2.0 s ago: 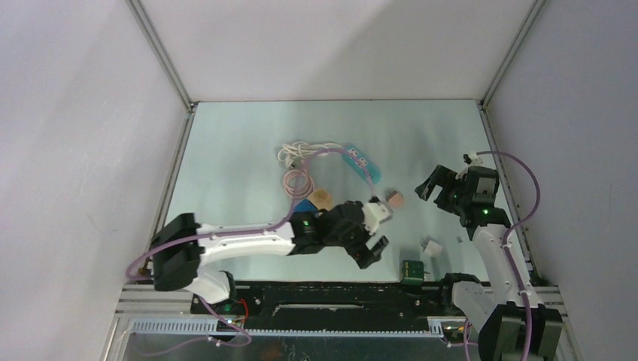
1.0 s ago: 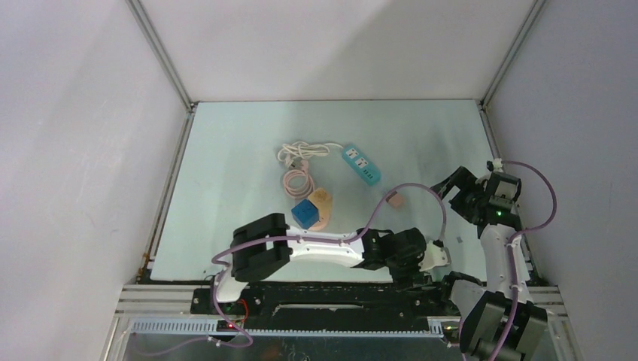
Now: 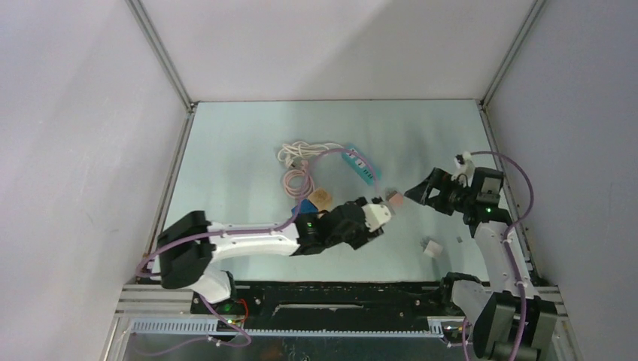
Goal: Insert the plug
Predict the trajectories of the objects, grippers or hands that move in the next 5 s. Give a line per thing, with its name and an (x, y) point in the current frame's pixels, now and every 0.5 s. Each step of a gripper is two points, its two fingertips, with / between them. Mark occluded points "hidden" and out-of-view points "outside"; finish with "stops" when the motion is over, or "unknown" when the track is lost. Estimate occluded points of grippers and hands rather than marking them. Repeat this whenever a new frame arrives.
dark green cube adapter: (372, 230) (344, 227) (343, 234) (348, 228) (359, 214) (370, 204) (374, 202) (372, 202) stops
robot's left gripper: (362, 216)/(371, 233) (331, 208)/(343, 224) (332, 216)/(342, 234) (334, 217)/(344, 235) (319, 196)/(341, 221) (326, 196)/(346, 220) (341, 199)/(357, 220) (347, 199)/(358, 225) (353, 191)/(361, 220) (364, 191)/(372, 220) (365, 191)/(373, 219)
robot's right gripper: (406, 193)/(424, 200) (356, 213)/(365, 212) (338, 215)/(344, 215) (342, 220)/(345, 220) (359, 203)/(365, 202) (368, 198)/(377, 196) (373, 200)/(380, 194) (372, 201)/(378, 193) (369, 201)/(375, 196) stops

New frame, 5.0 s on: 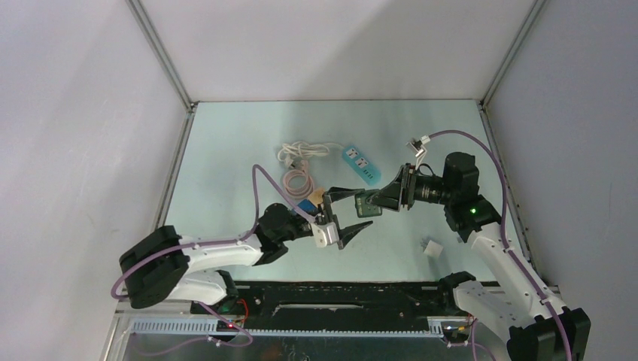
dark green cube adapter: (368, 203) (373, 203) (375, 196) (372, 199) (366, 210) (365, 209) (364, 203) (348, 192) (315, 173) (306, 173) (303, 174)
robot's left gripper: (365, 191)/(373, 220) (349, 190)/(363, 220) (331, 190)/(350, 207) (333, 190)/(347, 195) (351, 197)/(358, 203) (362, 200)/(362, 205) (362, 198)/(362, 203) (338, 186)/(349, 193) (301, 167)/(315, 172) (293, 167)/(306, 174) (291, 168)/(304, 176)
robot's right gripper: (367, 200)/(372, 196) (372, 202)/(378, 194) (374, 201)/(381, 186) (369, 206)/(377, 183) (363, 224)/(368, 199) (360, 216)/(367, 190) (359, 214)/(367, 188) (358, 203)/(375, 167) (369, 157)/(392, 146) (358, 172)/(379, 160) (361, 179)/(372, 173)

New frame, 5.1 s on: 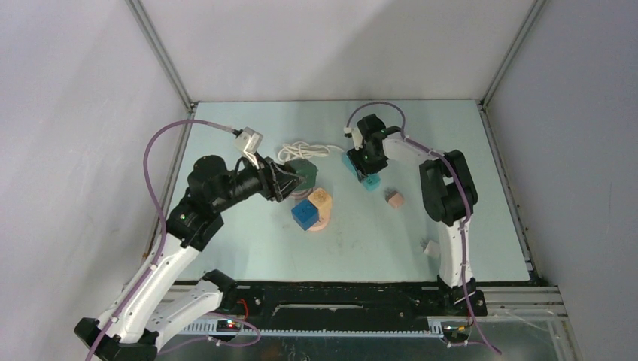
dark green cube adapter: (303, 175) (309, 179) (323, 179) (346, 184) (350, 186) (352, 184) (354, 184) stops
teal power strip: (361, 170) (362, 196) (359, 204) stops
robot's left gripper: (291, 169)/(304, 176) (299, 175)/(309, 184) (313, 172)/(323, 182) (341, 174)/(351, 185) (346, 179)/(355, 191) (349, 174)/(358, 187) (351, 175)/(360, 188) (351, 178)/(359, 191) (352, 179)/(361, 191) stops
robot's right gripper: (361, 180)/(372, 174) (358, 217)/(373, 211) (377, 196)/(401, 193) (391, 198)/(414, 199) (394, 197)/(416, 198) (394, 197)/(416, 197) (394, 197)/(416, 197) (394, 197)/(417, 197) (395, 198)/(417, 199) stops

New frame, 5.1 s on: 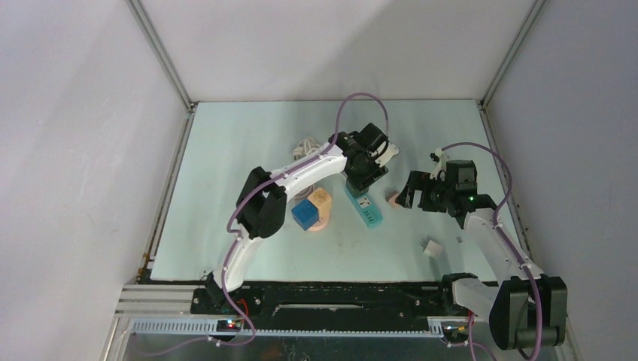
dark green cube adapter: (358, 184) (358, 184) (358, 192) (356, 205) (352, 209) (350, 209) (360, 204) (374, 195) (379, 190) (365, 194) hidden
teal power strip: (364, 203) (364, 203) (358, 212) (350, 226) (347, 230) (347, 230) (354, 226) (364, 218) (370, 215) (366, 219) (365, 220)
bundled white cord: (313, 155) (313, 155) (314, 159) (315, 166) (315, 169) (315, 169) (316, 167) (321, 165) stops
robot's left gripper: (355, 179)/(365, 192) (354, 182)/(364, 194) (365, 178)/(375, 190) (354, 198)/(366, 209) (344, 176)/(367, 193) (282, 166)/(310, 175) (263, 178)/(291, 184) (263, 184)/(291, 190) stops
robot's right gripper: (397, 200)/(420, 202) (397, 199)/(420, 202) (398, 202)/(421, 205) (399, 201)/(423, 204) (386, 207)/(410, 206) (349, 232)/(367, 222) (343, 226)/(348, 223) (370, 214)/(377, 210) (366, 213)/(372, 209) (355, 225)/(366, 215) (346, 235)/(365, 220)

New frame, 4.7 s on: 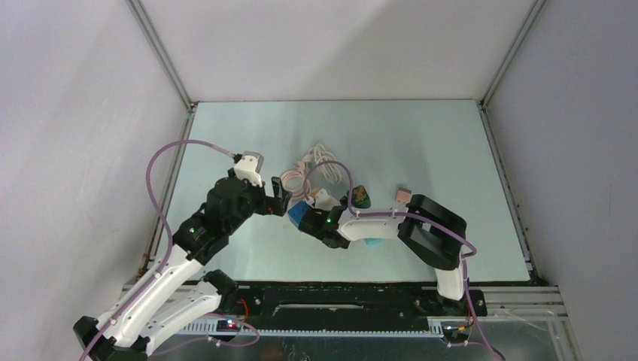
small pink plug: (403, 195) hidden (403, 196) (403, 196) (403, 196) (403, 196) (403, 196) (403, 196) (403, 196) (403, 196) (398, 178)
robot's left gripper: (262, 186)/(290, 192) (271, 183)/(297, 189) (314, 186)/(333, 194) (341, 184)/(358, 189) (348, 187)/(359, 190) (353, 187)/(362, 190) (348, 188)/(363, 193) (330, 170)/(354, 181) (277, 164)/(306, 170) (269, 175)/(297, 179) (279, 178)/(306, 184)
robot's right gripper: (353, 227)/(365, 215) (342, 231)/(365, 216) (365, 193)/(383, 192) (362, 192)/(371, 193) (365, 186)/(366, 186) (365, 185)/(365, 185) (365, 190)/(367, 190) (369, 196)/(389, 197) (392, 194)/(417, 197) (398, 193)/(409, 193) (393, 179)/(405, 181)

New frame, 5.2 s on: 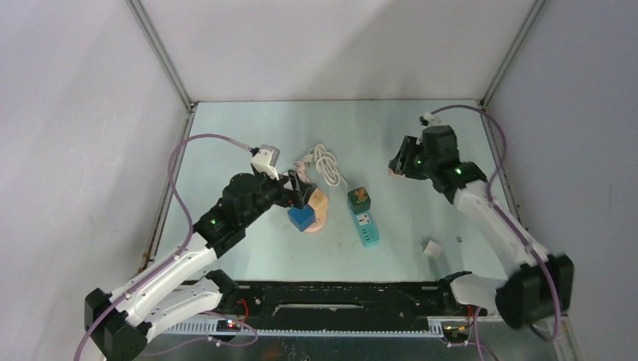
small pink plug: (396, 171) (376, 171) (373, 165) (375, 163) (375, 163) (375, 163) (375, 163) (374, 163) (368, 159) (336, 154) hidden
robot's left gripper: (290, 177)/(314, 184) (328, 157)/(345, 177) (352, 165)/(369, 187) (363, 152)/(379, 171) (371, 153)/(385, 169) (369, 151)/(385, 169) (368, 152)/(385, 171) (367, 151)/(383, 169) (368, 155)/(373, 160) (319, 162)/(326, 165) (285, 191)/(291, 190)
robot's right gripper: (392, 165)/(403, 167) (375, 164)/(381, 168) (376, 158)/(378, 163) (378, 157)/(379, 162) (377, 157)/(379, 162) (377, 157)/(379, 162) (377, 158)/(378, 163) (377, 158)/(378, 164) (379, 155)/(383, 166) (394, 165)/(412, 176) (383, 182)/(403, 191)

